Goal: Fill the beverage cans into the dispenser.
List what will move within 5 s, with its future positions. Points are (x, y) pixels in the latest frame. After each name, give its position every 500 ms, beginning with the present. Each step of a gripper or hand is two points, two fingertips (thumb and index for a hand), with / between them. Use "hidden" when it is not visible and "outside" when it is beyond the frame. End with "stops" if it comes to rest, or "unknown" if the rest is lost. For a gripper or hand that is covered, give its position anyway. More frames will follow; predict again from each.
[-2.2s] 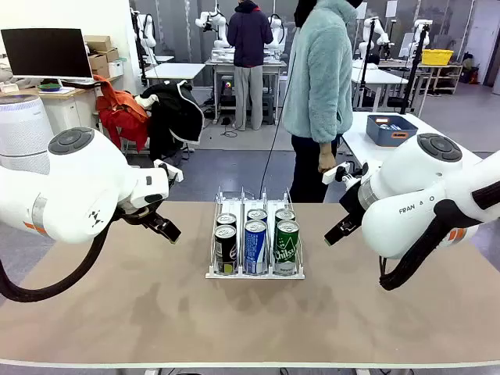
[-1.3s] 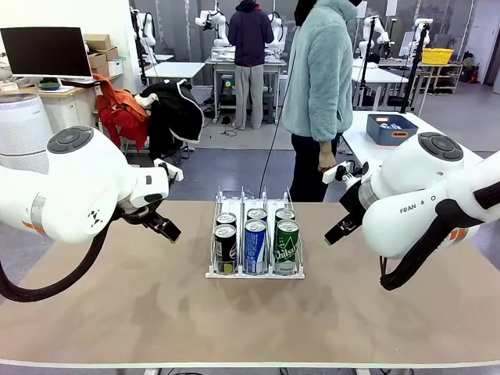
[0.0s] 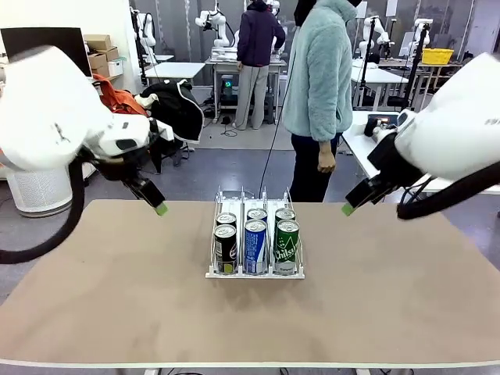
robot's left gripper: (163, 213)/(143, 196) (151, 185)/(137, 168) (153, 185)/(138, 169) (140, 171)/(131, 157) (123, 132)/(119, 118) (120, 95)/(109, 81) (123, 82)/(107, 69) (123, 82)/(108, 69) (133, 67)/(117, 58) (139, 49)/(122, 39) (141, 49)/(125, 40)
robot's right gripper: (371, 202)/(346, 211) (390, 169)/(371, 173) (391, 171)/(372, 177) (408, 143)/(398, 147) (417, 88)/(408, 88) (420, 41)/(408, 42) (421, 35)/(409, 36) (421, 33)/(409, 34) (424, 25)/(412, 24) (425, 29)/(414, 28) (425, 28)/(415, 28)

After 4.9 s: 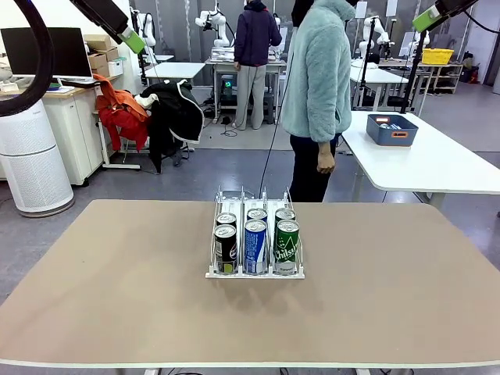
blue plastic bin: (391, 130) (391, 130) (391, 130) (390, 126) (380, 111) (355, 120) (330, 128) (294, 135) (255, 141) (262, 147) (263, 141)
hand on the left: (334, 166)/(330, 171) (338, 159)/(334, 166) (396, 122)/(399, 133) (396, 122)/(399, 132) (380, 106)/(385, 115) (339, 110)/(343, 121) (299, 114)/(302, 127) (255, 120)/(255, 132) (211, 127)/(206, 136) (214, 133)/(211, 144) (216, 127)/(212, 140)
hand on the right: outside outside outside outside (371, 98)/(376, 96) (360, 107)/(368, 104) (350, 115)/(359, 112) (325, 121)/(335, 123) (298, 127)/(307, 135) (303, 131)/(315, 141) (302, 119)/(316, 135)

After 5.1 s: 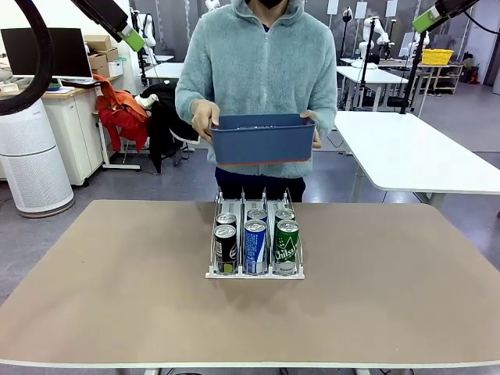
black Pepsi can: (255, 134) (256, 131) (257, 112) (205, 99) (162, 89) (162, 95) (161, 97) (161, 97) (161, 99) (162, 99) (164, 96)
blue plastic bin: (263, 139) (266, 138) (265, 133) (265, 129) (266, 126) (266, 128) (268, 129) (269, 131) (268, 132) (270, 133) (273, 133)
hand on the left: (216, 125)/(212, 138) (241, 123)/(249, 128) (249, 104)/(259, 120) (208, 93)/(202, 111) (174, 84)/(156, 105) (174, 88)/(155, 110) (174, 91)/(154, 112) (176, 92)/(154, 112) (176, 93)/(154, 114) (178, 92)/(155, 113) (181, 91)/(157, 111)
hand on the right: (302, 116)/(316, 133) (302, 112)/(317, 130) (302, 110)/(316, 128) (302, 107)/(316, 125) (302, 104)/(317, 122) (301, 105)/(317, 124) (303, 107)/(319, 126) (306, 110)/(321, 129) (307, 111)/(322, 130) (310, 112)/(324, 131) (311, 113)/(326, 132)

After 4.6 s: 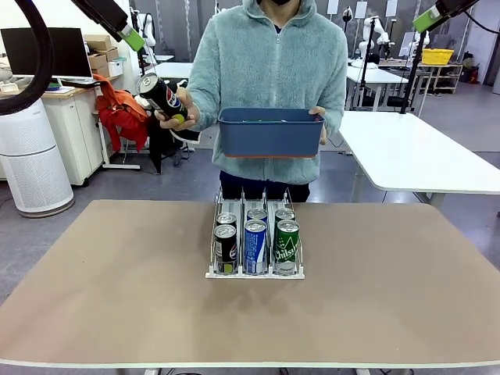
robot's left gripper: (140, 48)/(125, 38) (141, 48)/(124, 39) (148, 66)/(128, 56) (154, 83)/(135, 72) (156, 89)/(138, 76) (159, 91)/(141, 78) (163, 96)/(145, 84) (166, 99)/(149, 86) stops

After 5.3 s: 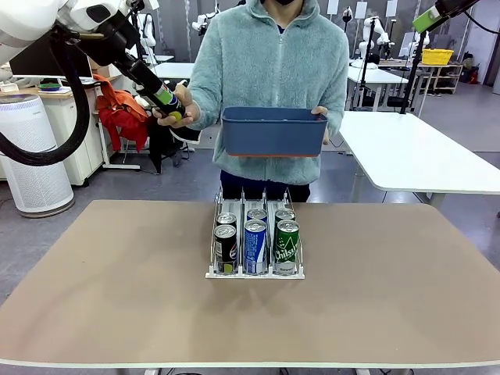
blue plastic bin: (274, 131) (275, 131) (275, 131) (273, 131) (272, 131) (271, 131) (271, 131) (270, 131) (266, 132) (263, 130) (262, 125)
hand on the left: (177, 90)/(154, 112) (178, 91)/(155, 113) (179, 92)/(155, 113) (177, 92)/(155, 113) (177, 92)/(155, 113) (177, 92)/(155, 113) (177, 92)/(155, 114) (177, 91)/(149, 115) (175, 87)/(135, 118) (186, 88)/(151, 125) (216, 98)/(213, 135)
hand on the right: (312, 111)/(327, 131) (313, 111)/(327, 132) (314, 111)/(328, 132) (312, 110)/(326, 131) (311, 111)/(326, 131) (310, 111)/(325, 131) (310, 111)/(324, 131) (308, 111)/(323, 131) (304, 110)/(319, 131) (301, 108)/(316, 128) (300, 102)/(316, 123)

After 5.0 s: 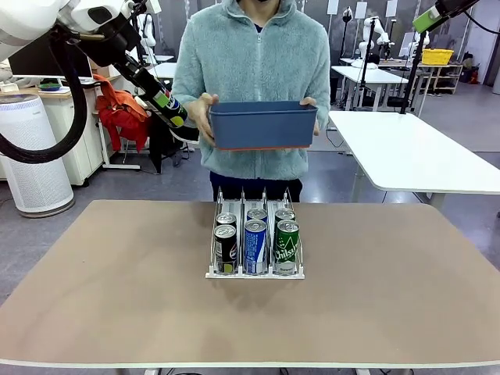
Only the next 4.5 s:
black Pepsi can: (163, 104) (169, 115) (181, 143) (186, 170) (190, 179) (209, 202) (226, 224) (226, 232) (225, 236) (224, 245)
blue plastic bin: (262, 125) (266, 123) (269, 121) (271, 122) stops
hand on the left: (216, 98)/(213, 135) (223, 100)/(218, 132) (226, 98)/(221, 128) (228, 99)/(224, 129) stops
hand on the right: (300, 102)/(316, 123) (305, 101)/(319, 121) stops
robot's left gripper: (166, 104)/(155, 95) (169, 106)/(157, 97) (189, 150)/(175, 144) (194, 173)/(180, 166) (193, 174)/(179, 167) (222, 204)/(202, 196) (241, 226)/(220, 218) (238, 233)/(218, 223) (238, 237)/(218, 227) (236, 246)/(216, 236)

